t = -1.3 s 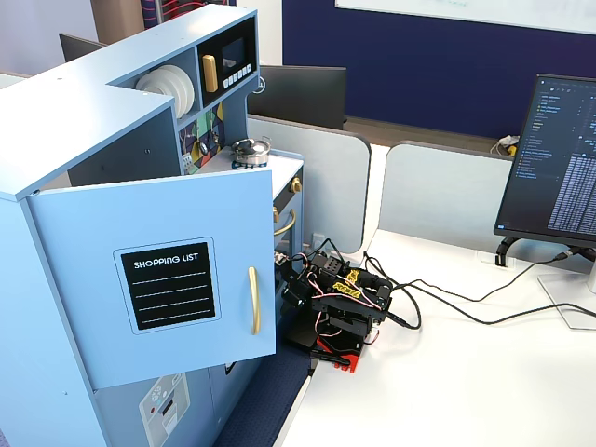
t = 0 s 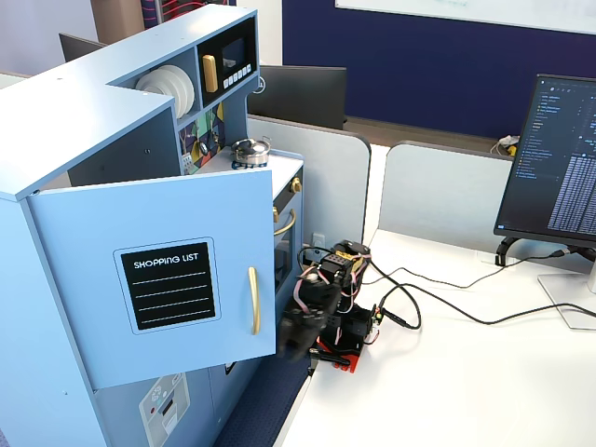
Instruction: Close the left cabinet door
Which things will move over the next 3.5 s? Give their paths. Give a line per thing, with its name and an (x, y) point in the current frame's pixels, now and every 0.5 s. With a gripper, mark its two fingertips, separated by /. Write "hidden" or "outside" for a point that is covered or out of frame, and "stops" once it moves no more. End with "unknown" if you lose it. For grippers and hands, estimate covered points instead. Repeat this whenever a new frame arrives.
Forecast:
blue cabinet door with shopping list: (164, 276) (164, 276) (164, 276) (156, 262) (137, 247) (123, 240) stops
black robot gripper: (278, 358)/(292, 363) (315, 381)/(330, 385) (270, 400)/(285, 406) (223, 373)/(235, 380) (182, 319)/(190, 330) (170, 289)/(174, 301) (202, 291)/(203, 302) (243, 299)/(242, 308)

